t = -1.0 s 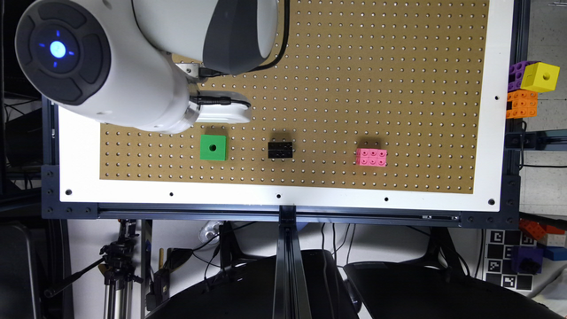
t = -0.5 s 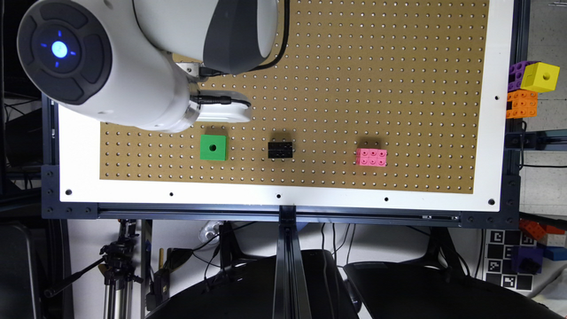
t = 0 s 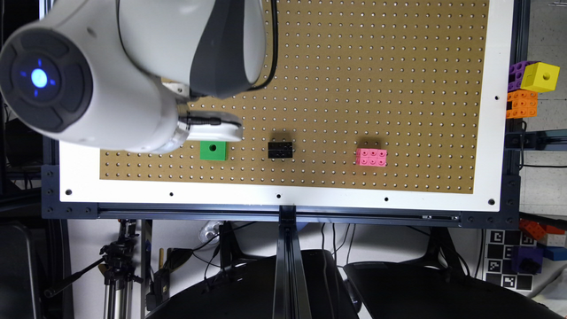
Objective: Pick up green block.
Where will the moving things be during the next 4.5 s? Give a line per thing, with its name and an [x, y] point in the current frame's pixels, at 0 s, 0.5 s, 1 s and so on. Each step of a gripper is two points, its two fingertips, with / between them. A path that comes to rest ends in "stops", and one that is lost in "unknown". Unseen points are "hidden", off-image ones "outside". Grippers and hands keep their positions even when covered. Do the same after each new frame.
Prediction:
robot gripper: [180, 130]/[224, 132] [183, 139]/[225, 141] [189, 141]/[228, 143] [193, 142]/[230, 143] [195, 145]/[230, 146] [195, 147]/[230, 148] [200, 147]/[226, 148] [196, 146]/[223, 147] [192, 146]/[220, 147] [190, 145]/[219, 146]

